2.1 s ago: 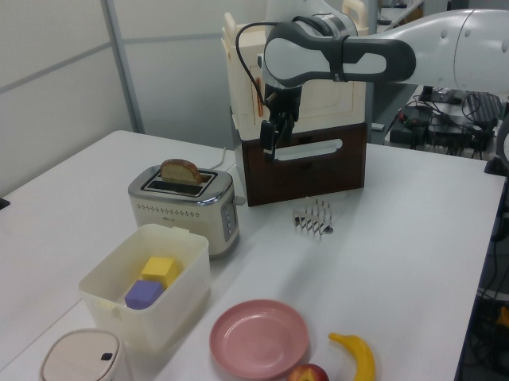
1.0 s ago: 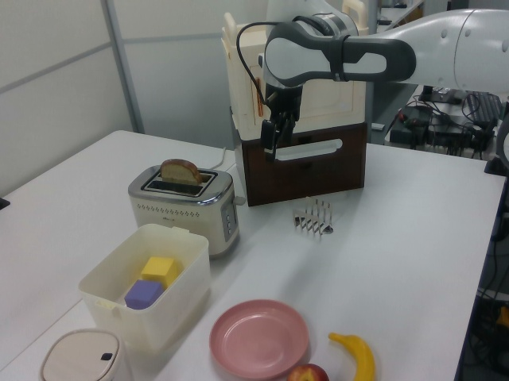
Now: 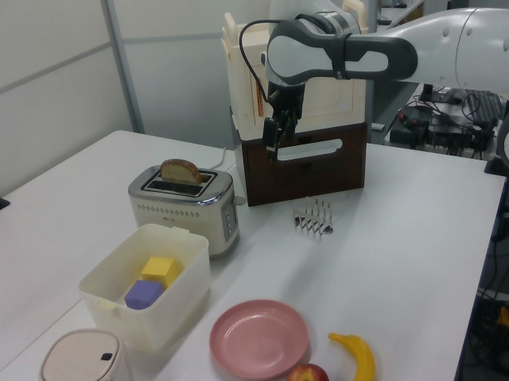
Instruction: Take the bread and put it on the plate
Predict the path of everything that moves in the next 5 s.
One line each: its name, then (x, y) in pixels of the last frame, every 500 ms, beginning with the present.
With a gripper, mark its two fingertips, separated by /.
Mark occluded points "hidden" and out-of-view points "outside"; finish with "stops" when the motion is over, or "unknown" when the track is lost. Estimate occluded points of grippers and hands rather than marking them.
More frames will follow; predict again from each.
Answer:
gripper: (289, 141)/(273, 158) (289, 141)/(273, 158) (289, 141)/(273, 158) (289, 141)/(273, 158) (281, 140)/(264, 157) (266, 136)/(246, 153) (239, 133)/(218, 148) (221, 148)/(199, 161) (209, 159)/(186, 173) (197, 173)/(187, 179) (194, 171)/(192, 172)

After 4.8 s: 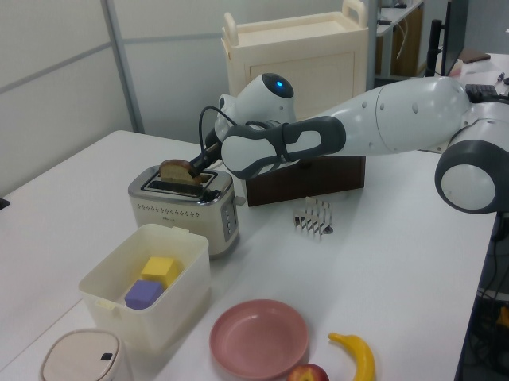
slice of bread: (181, 185) (178, 167) (181, 126) (217, 143) (237, 199) (254, 268) (259, 305) (258, 323) (237, 335) (225, 355) (225, 354)
gripper: (195, 173)/(193, 175) (190, 156)/(188, 157) (195, 114)/(193, 115) (227, 119)/(226, 120) (243, 172)/(242, 172) (249, 242)/(248, 243) (251, 276)/(250, 277) (250, 293)/(249, 296) (259, 288)/(255, 296) (268, 257)/(261, 271) (267, 245)/(256, 265)

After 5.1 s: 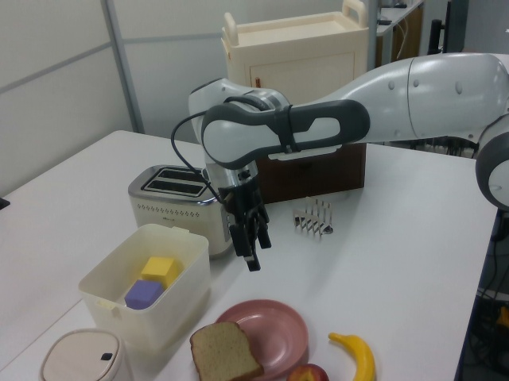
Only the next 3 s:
gripper: (266, 247)/(256, 268) (250, 285)/(239, 310) (244, 311)/(232, 338) (246, 325)/(237, 347) (242, 337)/(242, 337) (241, 306)/(236, 317) (249, 265)/(239, 284)

